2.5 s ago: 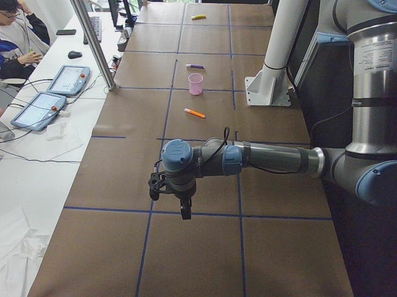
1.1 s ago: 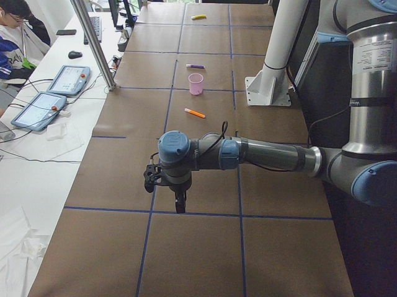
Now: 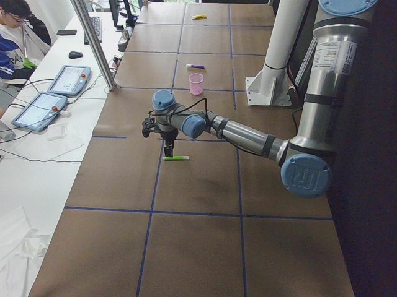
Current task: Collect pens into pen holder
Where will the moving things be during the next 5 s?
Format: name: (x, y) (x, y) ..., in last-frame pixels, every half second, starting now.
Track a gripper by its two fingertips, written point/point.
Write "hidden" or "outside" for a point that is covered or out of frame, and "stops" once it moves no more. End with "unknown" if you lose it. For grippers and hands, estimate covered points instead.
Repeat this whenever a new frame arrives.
green pen: (176, 158) (176, 158) (176, 158) (176, 158) (176, 158) (176, 158) (175, 155) (173, 144) (172, 127) (173, 97) hidden
robot's left gripper: (171, 157)/(173, 141) (164, 157)/(166, 142) (163, 160)/(165, 146) (165, 163)/(166, 149) (167, 163)/(169, 150) (168, 163)/(169, 152) (168, 162)/(169, 155) (167, 157)/(167, 154) (161, 127)/(162, 125) (166, 89)/(167, 86) (180, 63)/(182, 61)

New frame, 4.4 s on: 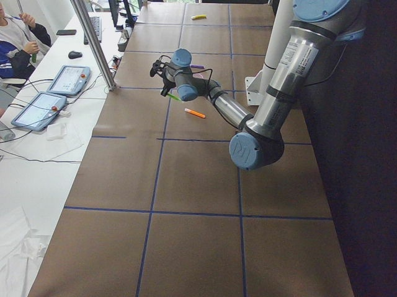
green pen: (173, 97) hidden hidden hidden hidden (188, 72) (191, 77) (195, 83) stops
robot's left gripper: (164, 95)/(166, 92) (176, 67)/(178, 64) (189, 56)/(192, 54) (187, 56)/(189, 54) (180, 62)/(182, 60) (182, 66)/(184, 63) (186, 67)/(194, 58) (180, 57)/(191, 46) (163, 65)/(173, 54) (146, 85)/(155, 71) (139, 110)/(148, 94)
robot's right gripper: outside outside outside outside outside outside outside outside outside (197, 5)/(196, 1) (198, 11)/(197, 6)

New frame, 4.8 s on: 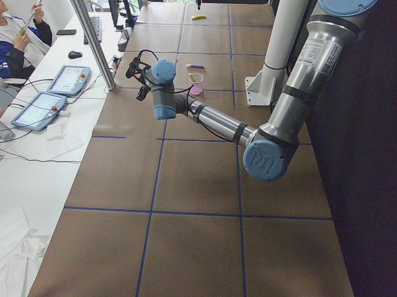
yellow pen: (198, 17) (198, 17) (198, 17) (198, 17) (198, 17) (198, 17) (198, 16) (198, 16) (194, 13) (186, 8) (183, 16)
robot's left gripper: (140, 96)/(149, 81) (141, 126)/(150, 110) (143, 135)/(152, 118) (143, 136)/(152, 119) (143, 136)/(152, 119) (142, 135)/(152, 119) (142, 134)/(151, 118) (142, 134)/(151, 117) (142, 134)/(152, 117) (152, 126)/(162, 111) (157, 121)/(165, 108)
robot's right gripper: (198, 8)/(197, 4) (197, 14)/(195, 9) (196, 15)/(194, 9) (196, 16)/(193, 10) (195, 17)/(193, 12) (194, 17)/(192, 13) (194, 18)/(193, 15) (193, 18)/(193, 17) (189, 16)/(189, 15) (178, 8)/(178, 7) (172, 2)/(172, 1)

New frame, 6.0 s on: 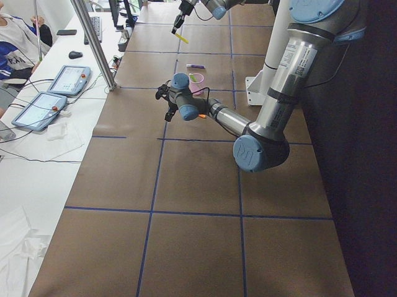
yellow pen: (181, 38) (186, 53) (192, 68) (194, 76) (195, 82) hidden hidden hidden hidden hidden hidden
robot's left gripper: (169, 121)/(177, 110) (169, 119)/(177, 108) (169, 119)/(177, 107) (169, 119)/(177, 107) (171, 116)/(178, 105) (178, 111)/(186, 101) (187, 113)/(195, 103) (188, 115)/(195, 106) (188, 115)/(194, 107) (189, 114)/(193, 110) (190, 114)/(191, 111)
robot's right gripper: (172, 34)/(172, 33) (183, 54)/(182, 53) (185, 64)/(184, 63) (185, 67)/(185, 66) (188, 66)/(185, 61) (187, 58)/(185, 52) (188, 49)/(188, 42) (188, 47)/(189, 40) stops

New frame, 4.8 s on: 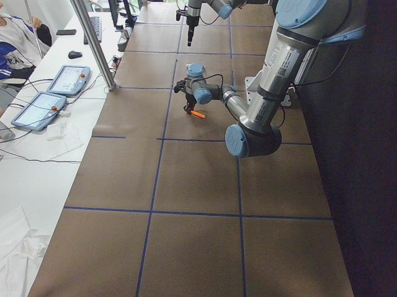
orange pen: (195, 113) (196, 112) (193, 96) (191, 79) (189, 70) (189, 71) (189, 71) (190, 74) (193, 79) (196, 83) hidden
robot's left gripper: (189, 114)/(192, 111) (190, 113)/(192, 111) (186, 99)/(188, 97) (181, 68)/(183, 66) (180, 66)/(182, 64) (182, 66)/(184, 64) (184, 67)/(186, 65) (185, 69)/(190, 64) (181, 69)/(191, 59) (177, 71)/(187, 60) (169, 91)/(179, 79)
robot's right gripper: (189, 46)/(189, 39) (189, 45)/(190, 39) (188, 44)/(189, 37) (188, 41)/(190, 35) (188, 41)/(190, 34) (188, 41)/(190, 35) (188, 41)/(190, 35) (188, 41)/(190, 35) (188, 42)/(190, 35) (190, 49)/(191, 41) (192, 63)/(194, 56)

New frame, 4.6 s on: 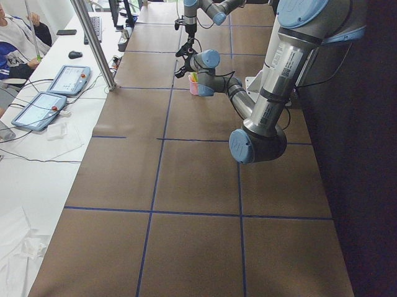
purple pen: hidden hidden (195, 66) (195, 66) (195, 66) (194, 66) (189, 60) (184, 54) (183, 52) (191, 62) (192, 67)
robot's left gripper: (176, 74)/(185, 63) (168, 95)/(177, 83) (167, 104)/(175, 90) (166, 105)/(175, 91) (166, 105)/(175, 92) (166, 106)/(175, 92) (166, 107)/(175, 93) (166, 108)/(175, 94) (165, 111)/(174, 97) (165, 112)/(174, 99) (164, 114)/(173, 101)
robot's right gripper: (190, 51)/(192, 43) (193, 66)/(194, 58) (193, 69)/(195, 61) (192, 68)/(194, 60) (192, 68)/(193, 63) (191, 67)/(192, 64) (188, 65)/(188, 63) (177, 52)/(178, 51) (177, 49)/(177, 48) (187, 60)/(187, 59) (188, 65)/(188, 64)

